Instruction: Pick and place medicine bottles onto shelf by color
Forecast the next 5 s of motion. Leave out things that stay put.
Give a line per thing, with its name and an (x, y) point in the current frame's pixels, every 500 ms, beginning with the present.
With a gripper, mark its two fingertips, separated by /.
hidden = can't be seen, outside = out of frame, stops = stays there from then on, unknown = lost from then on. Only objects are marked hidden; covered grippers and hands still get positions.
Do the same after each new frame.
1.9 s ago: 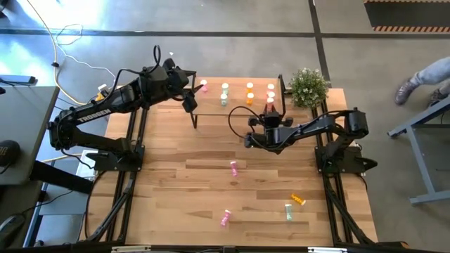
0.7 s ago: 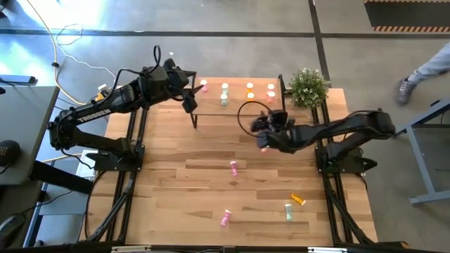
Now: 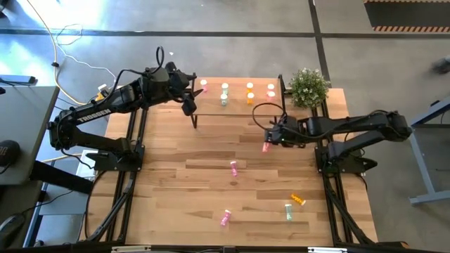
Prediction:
coral red medicine bottle: (266, 146) (266, 146) (266, 147) (266, 147) (270, 133) (275, 115) (275, 111) (274, 110) (273, 109) stops
robot's right gripper: (271, 140)/(276, 141) (265, 142)/(273, 143) (262, 143)/(270, 144) (263, 144)/(268, 145) (262, 145)/(266, 145) (267, 116)/(270, 116) (279, 103)/(284, 102) (270, 110)/(275, 109) (269, 106)/(274, 106) stops

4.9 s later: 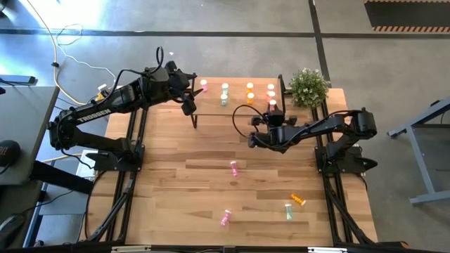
robot's left gripper: (197, 77)/(203, 89) (197, 77)/(203, 89) (197, 77)/(203, 89) (197, 77)/(203, 89) (197, 77)/(203, 89) (197, 77)/(203, 89) (197, 77)/(203, 89) (197, 77)/(203, 89) (198, 79)/(204, 90) (198, 90)/(204, 99) (196, 109)/(201, 119)
robot's right gripper: (269, 105)/(273, 105) (266, 109)/(272, 108) (265, 108)/(272, 108) (267, 106)/(274, 106) (267, 106)/(274, 106) (266, 106)/(274, 106) (267, 103)/(277, 103) (269, 95)/(279, 95) (271, 88)/(280, 85) (281, 107)/(287, 102) (282, 141)/(289, 138)

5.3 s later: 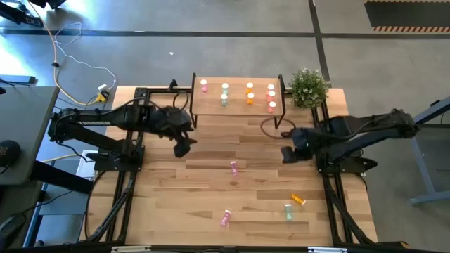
mint green medicine bottle: (288, 212) (288, 212) (288, 212) (288, 212) (288, 212) (288, 212) hidden (244, 166) (244, 114) (254, 90) (245, 98)
robot's left gripper: (193, 129)/(197, 140) (194, 145)/(195, 157) (195, 144)/(197, 155) (195, 144)/(197, 155) (195, 144)/(197, 155) (195, 144)/(197, 155) (195, 140)/(198, 151) (197, 123)/(200, 135) (194, 111)/(197, 123) stops
robot's right gripper: (283, 162)/(291, 161) (282, 192)/(291, 193) (284, 207)/(293, 206) (282, 207)/(292, 206) (285, 208)/(292, 207) (287, 208)/(291, 207) (265, 199)/(269, 197) (240, 164)/(244, 162) (235, 114)/(239, 111) (256, 81)/(260, 78) (239, 102)/(242, 99)

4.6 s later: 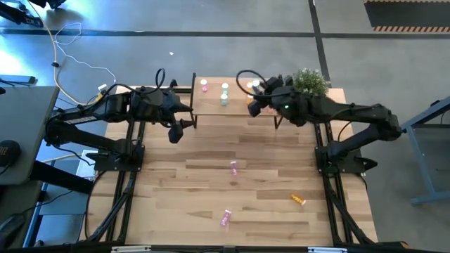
mint green medicine bottle: (256, 87) (243, 101) (233, 109) (229, 108) (224, 107) stops
robot's right gripper: (253, 86)/(257, 83) (239, 104)/(241, 100) (228, 110)/(230, 106) (221, 108)/(224, 105) (223, 106)/(225, 103) (222, 109)/(224, 105) (223, 107)/(225, 104) (223, 107)/(225, 104) (223, 108)/(226, 103) stops

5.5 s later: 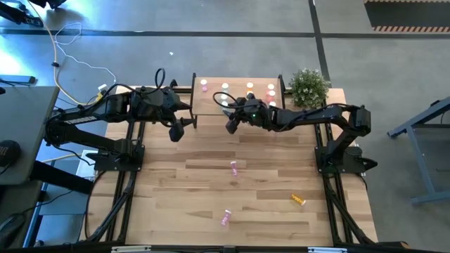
robot's left gripper: (192, 108)/(196, 120) (192, 108)/(196, 120) (192, 108)/(196, 120) (192, 108)/(196, 120) (193, 111)/(196, 123) (194, 122)/(195, 133) (191, 143)/(194, 154) (186, 156)/(190, 166) stops
robot's right gripper: (223, 111)/(228, 105) (224, 110)/(228, 105) (225, 111)/(229, 106) (231, 110)/(236, 105) (244, 115)/(248, 110) (258, 150)/(261, 148) (244, 165)/(248, 163) (226, 159)/(229, 156) (230, 150)/(234, 146) (228, 161)/(235, 156) (231, 167)/(239, 162)

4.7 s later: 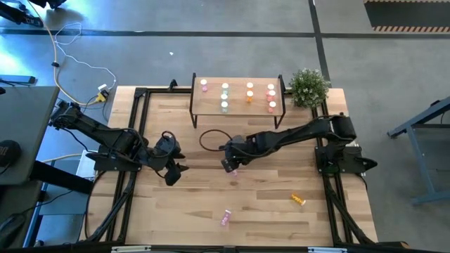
pink medicine bottle: (233, 168) (233, 168) (234, 168) (235, 168) (232, 167) (217, 161) (202, 139) (194, 127) (188, 121) (186, 118) (186, 117)
robot's left gripper: (185, 158)/(188, 168) (185, 158)/(188, 168) (185, 158)/(188, 168) (185, 158)/(188, 168) (185, 158)/(188, 168) (182, 148)/(186, 159) (178, 134)/(183, 144) (182, 127)/(188, 135) (186, 118)/(192, 125) (190, 116)/(195, 121) (192, 117)/(194, 121)
robot's right gripper: (230, 164)/(238, 160) (231, 166)/(239, 162) (229, 165)/(237, 161) (231, 166)/(239, 162) (233, 165)/(237, 163) (217, 161)/(220, 158) (198, 137)/(201, 133) (188, 123)/(190, 119) (184, 119)/(186, 114) stops

